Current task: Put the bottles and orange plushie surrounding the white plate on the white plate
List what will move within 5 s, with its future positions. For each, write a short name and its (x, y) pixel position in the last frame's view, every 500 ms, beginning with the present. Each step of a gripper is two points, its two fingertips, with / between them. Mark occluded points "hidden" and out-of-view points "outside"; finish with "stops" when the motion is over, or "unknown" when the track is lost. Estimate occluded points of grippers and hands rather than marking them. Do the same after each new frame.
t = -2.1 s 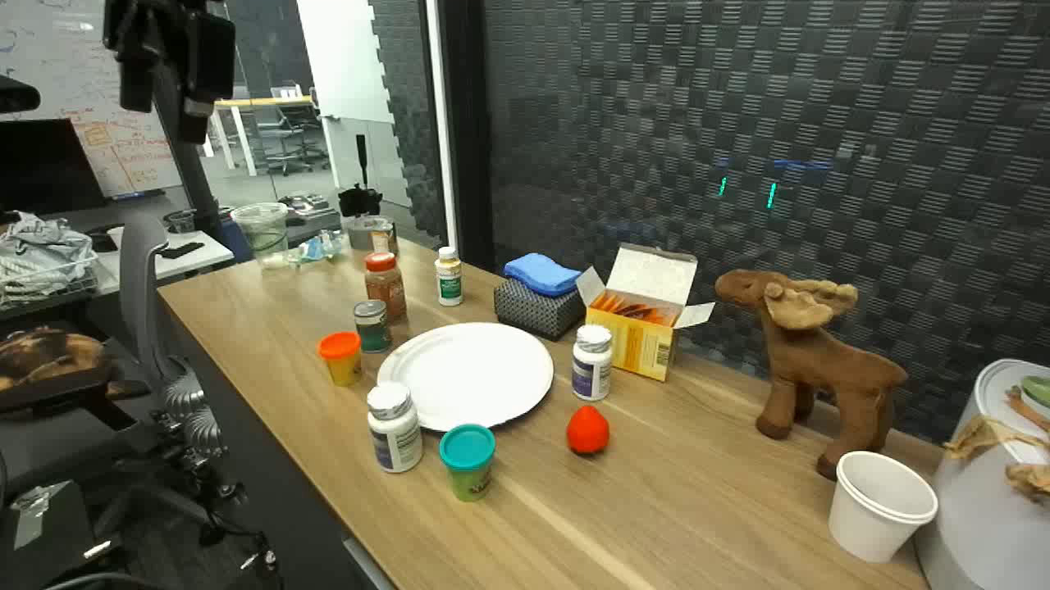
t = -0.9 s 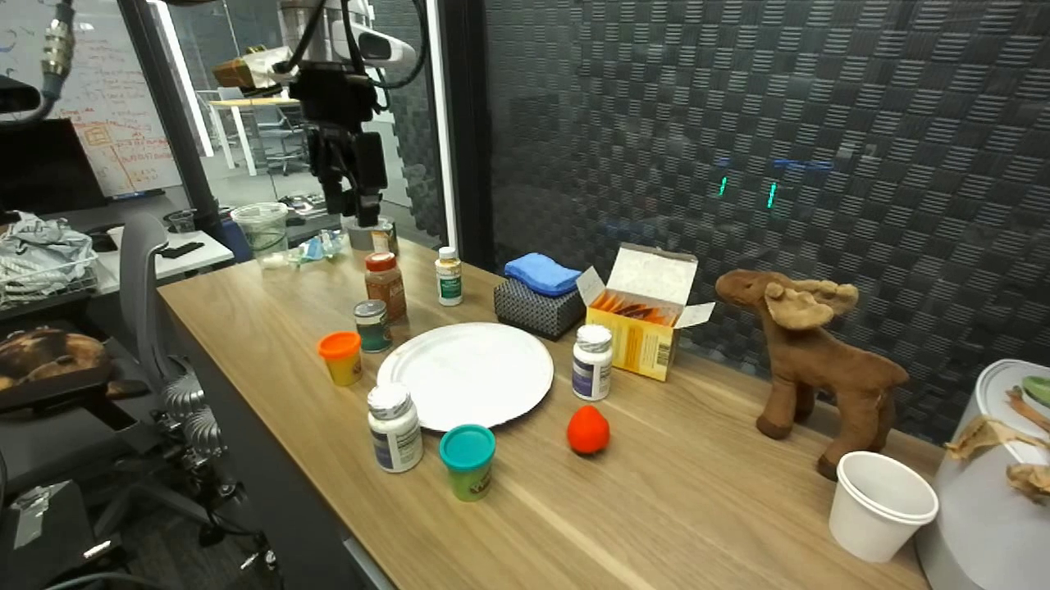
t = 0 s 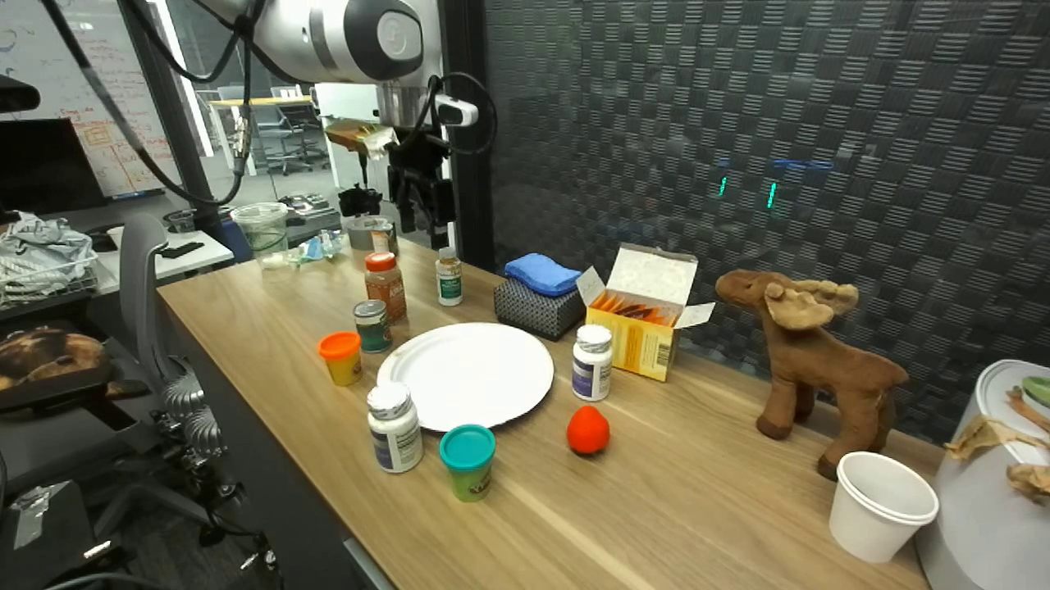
small bottle with green label: (448, 277) (448, 277) (448, 274) (448, 259) (447, 229) (452, 248) (467, 291) (480, 318) (492, 341) stops
gripper: (440, 248)/(412, 233) (455, 261)/(428, 246) (456, 263)/(441, 254) (455, 249)/(446, 244) (452, 203)/(443, 199) (456, 220)/(448, 215) (476, 283)/(468, 275) (495, 308)/(487, 299) (494, 300)/(477, 281) (426, 217)/(396, 200) (371, 247)/(331, 231)

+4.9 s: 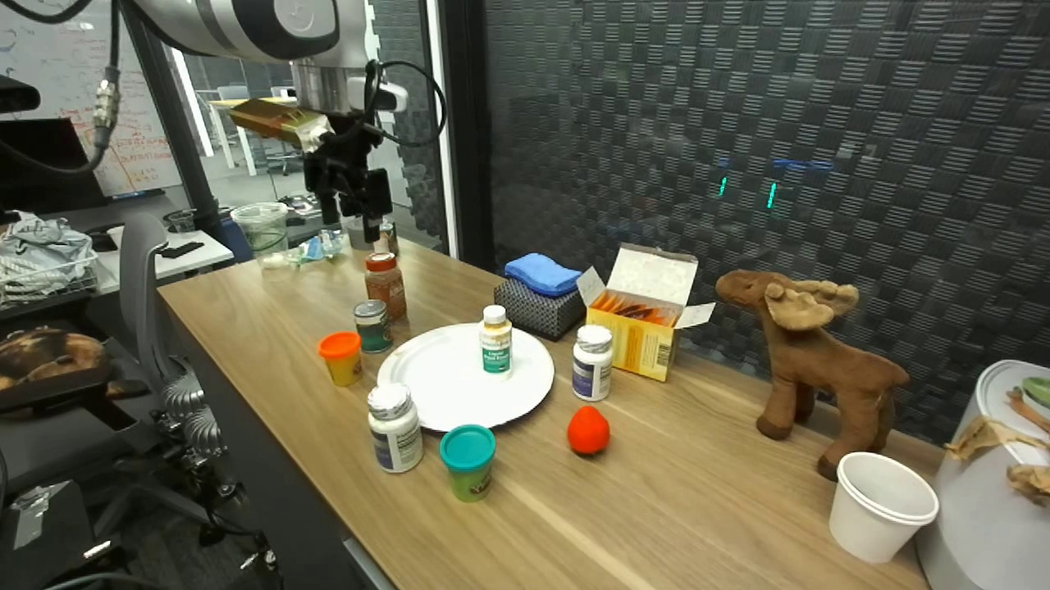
spice bottle with red cap: (384, 288) (384, 288) (384, 288) (384, 288) (386, 272) (381, 234) (388, 257) (406, 311) (422, 334) (437, 341) (453, 347)
gripper: (374, 240)/(335, 224) (371, 270)/(328, 256) (389, 264)/(344, 255) (394, 269)/(360, 263) (393, 249)/(370, 245) (388, 190)/(365, 186) (374, 239)/(356, 232) (392, 294)/(379, 282) (438, 320)/(427, 305) (446, 331)/(436, 314) (451, 329)/(441, 312)

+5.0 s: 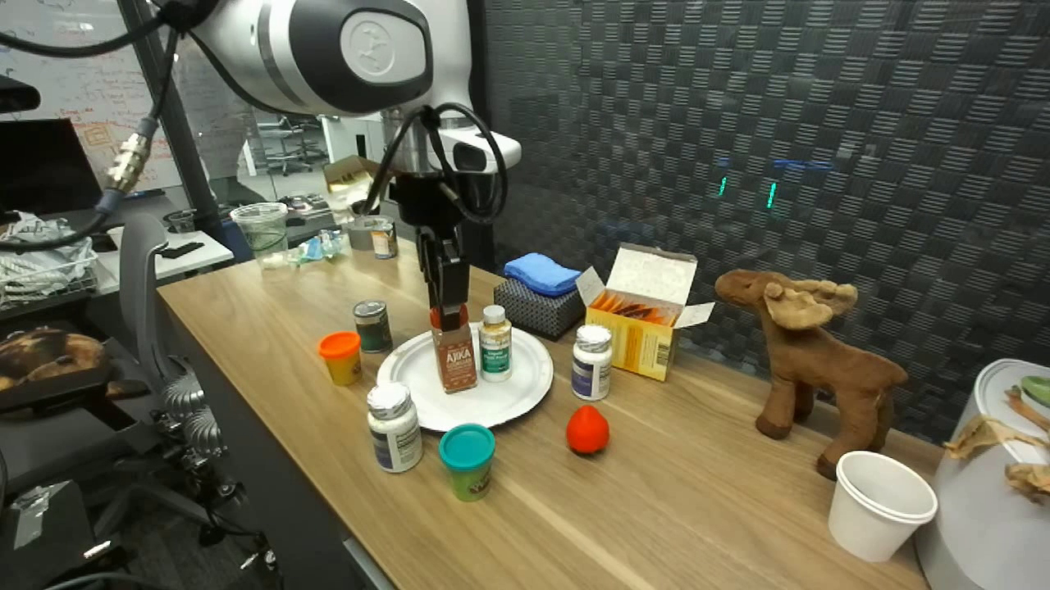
white bottle with purple label: (591, 362) (591, 362) (591, 362) (591, 362) (591, 362) (591, 362) (592, 360) (585, 336) (550, 288) (488, 258) (469, 283)
gripper: (451, 329)/(441, 312) (461, 316)/(443, 292) (479, 267)/(456, 244) (544, 297)/(516, 268) (576, 352)/(544, 315) (607, 368)/(572, 330) (608, 358)/(589, 336) (603, 341)/(587, 324) (560, 252)/(544, 242) (485, 216)/(468, 212) (479, 271)/(461, 266)

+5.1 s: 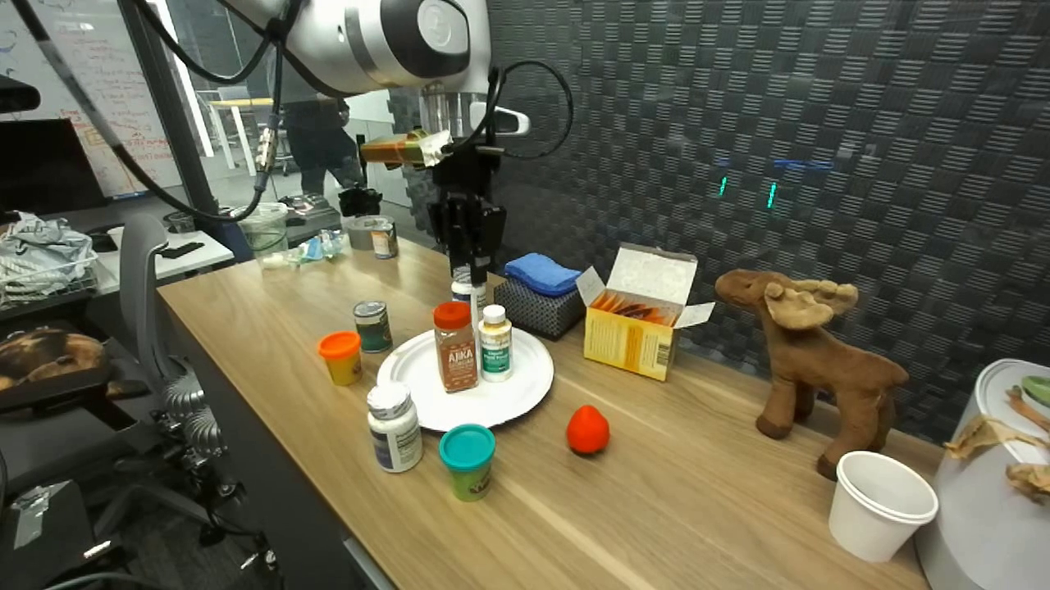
white bottle with purple label: (469, 297) (478, 317) (484, 323) stops
white bottle with purple label: (394, 428) (394, 428) (394, 428) (394, 428) (394, 428) (394, 428) (394, 428) (394, 428) (394, 428) (394, 416) (404, 391)
gripper: (480, 282)/(462, 277) (489, 305)/(470, 298) (495, 312)/(475, 302) (508, 276)/(470, 259) (472, 208)/(438, 189) (385, 227)/(372, 201) (350, 337)/(357, 296) (359, 395)/(366, 346) (376, 429)/(380, 377) (386, 418)/(389, 388) (381, 367)/(383, 344)

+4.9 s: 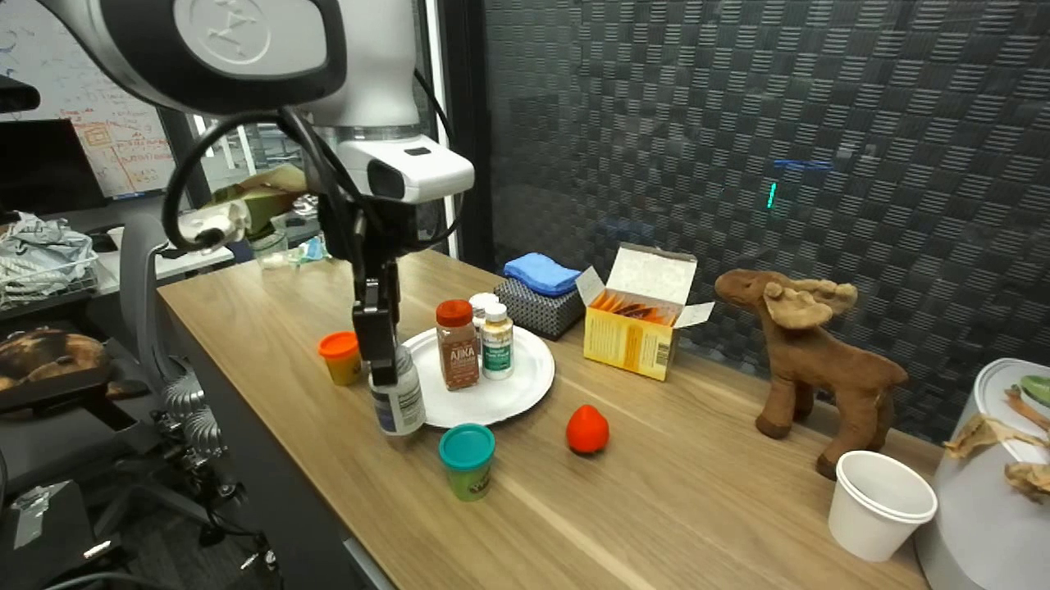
white bottle with purple label: (395, 392) (427, 388) (458, 383) (478, 375) (489, 365) (497, 362) stops
gripper: (387, 383)/(388, 359) (379, 341)/(380, 319) (441, 375)/(440, 353) (484, 354)/(483, 331) (491, 354)/(489, 332) (497, 354)/(492, 333) (516, 284)/(502, 252) (467, 253)/(458, 219) (436, 377)/(432, 328) (445, 463)/(439, 399) (449, 479)/(440, 414)

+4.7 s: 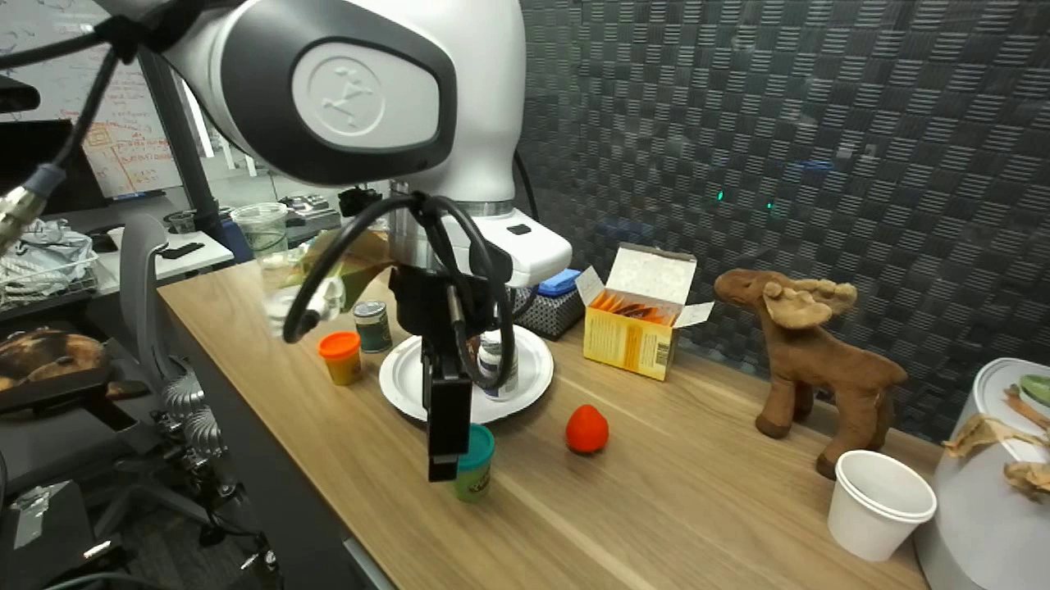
green tub with teal lid: (468, 461) (468, 461) (468, 462) (471, 442) (438, 360) (420, 357) (423, 366) (441, 375) (454, 382) stops
gripper: (444, 477)/(437, 412) (456, 480)/(446, 415) (465, 483)/(456, 419) (470, 464)/(463, 427) (451, 355)/(436, 332) (425, 366)/(406, 347) (434, 374)/(414, 353) (448, 390)/(426, 368) (468, 391)/(444, 371) (467, 394)/(432, 367) (467, 367)/(419, 334)

